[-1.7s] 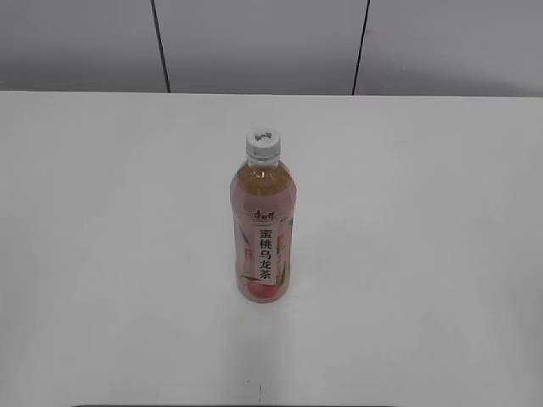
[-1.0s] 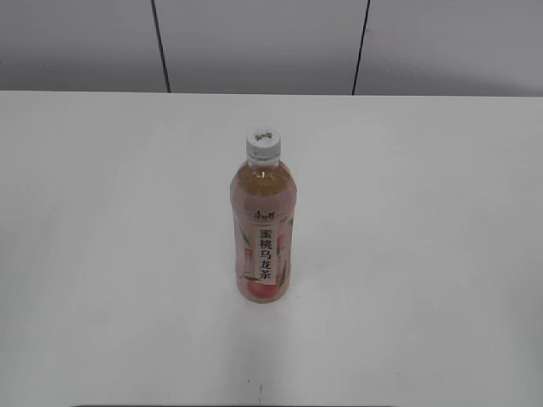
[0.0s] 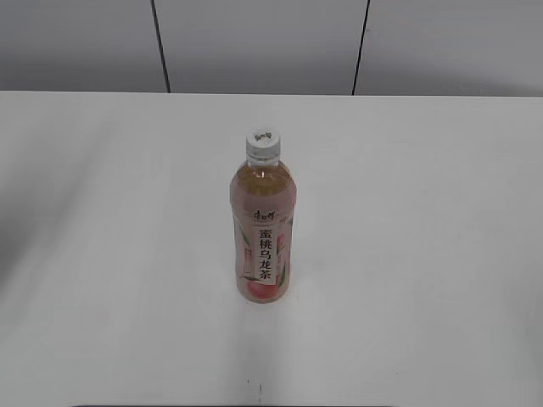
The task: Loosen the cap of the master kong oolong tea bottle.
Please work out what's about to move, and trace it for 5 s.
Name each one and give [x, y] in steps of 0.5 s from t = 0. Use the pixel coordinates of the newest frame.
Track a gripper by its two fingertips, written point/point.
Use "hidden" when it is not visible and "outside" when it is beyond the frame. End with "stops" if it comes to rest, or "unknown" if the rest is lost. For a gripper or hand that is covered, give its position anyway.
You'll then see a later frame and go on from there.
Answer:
robot's left gripper: outside outside/[21, 88] [1, 186]/[52, 194] [77, 206]/[118, 234] [161, 191]/[189, 228] [199, 211]/[222, 248] [238, 186]/[261, 225] [249, 182]/[271, 216] [280, 184]/[301, 220] [290, 177]/[309, 206] [289, 179]/[308, 205]

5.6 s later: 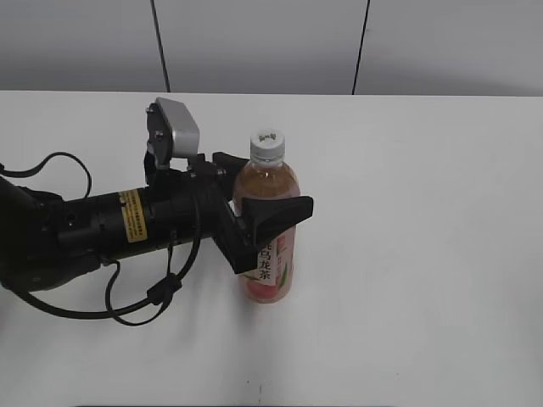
robot's right gripper: outside outside outside outside [370, 24]/[392, 12] [267, 69]/[294, 58] [206, 93]/[246, 80] [266, 114]/[302, 101] [260, 113]/[296, 100] [263, 138]/[298, 125] [255, 152]/[293, 136]

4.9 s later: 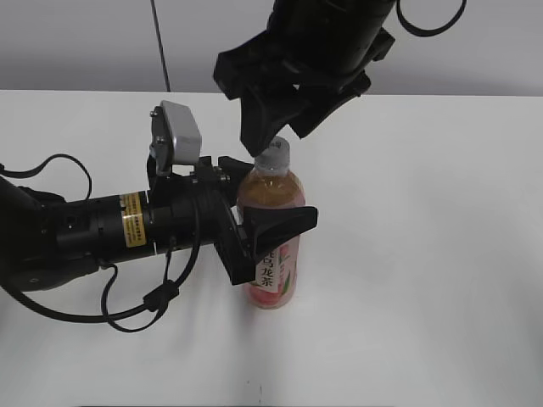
robot's right gripper: [255, 145]/[292, 130] [256, 161]/[293, 143] [258, 162]/[281, 151] [263, 165]/[277, 148] [274, 167]/[265, 144] [282, 164]/[256, 145] [283, 158]/[252, 150] [281, 159]/[250, 150] [282, 166]/[237, 145] [269, 177]/[227, 131] [242, 108]/[255, 62]

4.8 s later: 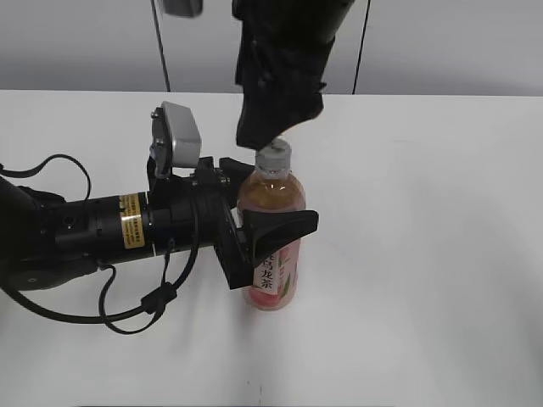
robot's right gripper: [253, 137]/[247, 85] [229, 95]/[269, 65] [249, 129]/[292, 107] [245, 147]/[292, 131] [245, 157]/[290, 142] [248, 166]/[285, 153] [259, 164]/[283, 153] [267, 167]/[278, 149] [277, 166]/[276, 144] [286, 159]/[278, 136] [292, 157]/[276, 134]

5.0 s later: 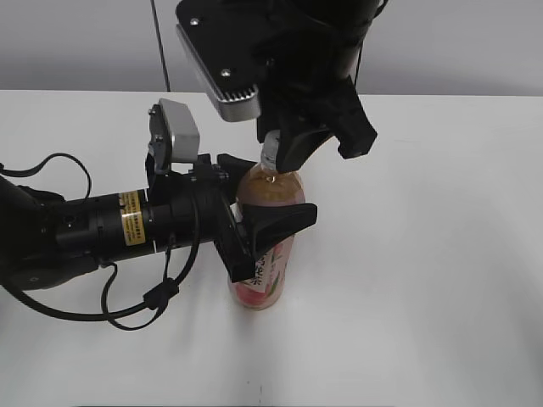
white bottle cap: [279, 144] [281, 143] [290, 116] [329, 79] [461, 124] [486, 249] [451, 269] stops
robot's right gripper: [292, 157]/[276, 134] [297, 154]/[274, 135] [303, 132]/[279, 115] [336, 101]/[324, 78] [442, 135]/[452, 120] [482, 265]/[499, 255] [451, 276]/[485, 260] [464, 265]/[509, 254] outside outside outside

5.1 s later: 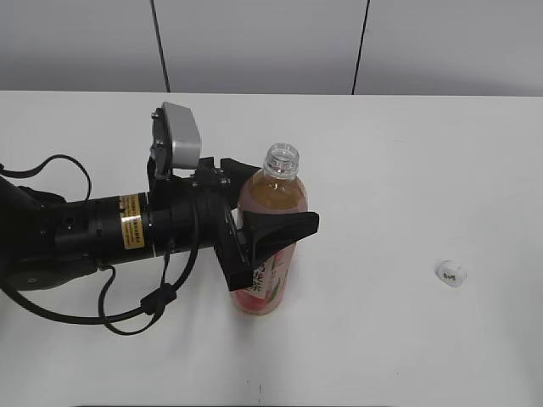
oolong tea bottle with pink label: [270, 236] [270, 236] [270, 236] [270, 236] [270, 236] [268, 237] [261, 236] [255, 234] stops
robot's left gripper: [297, 188]/[313, 218] [297, 188]/[313, 218] [297, 188]/[313, 218] [298, 189]/[313, 219] [298, 189]/[313, 219] [297, 190]/[314, 223] [294, 188]/[313, 225] [286, 184]/[305, 220] [275, 175]/[295, 211] [276, 180]/[295, 218] [276, 179]/[296, 218]

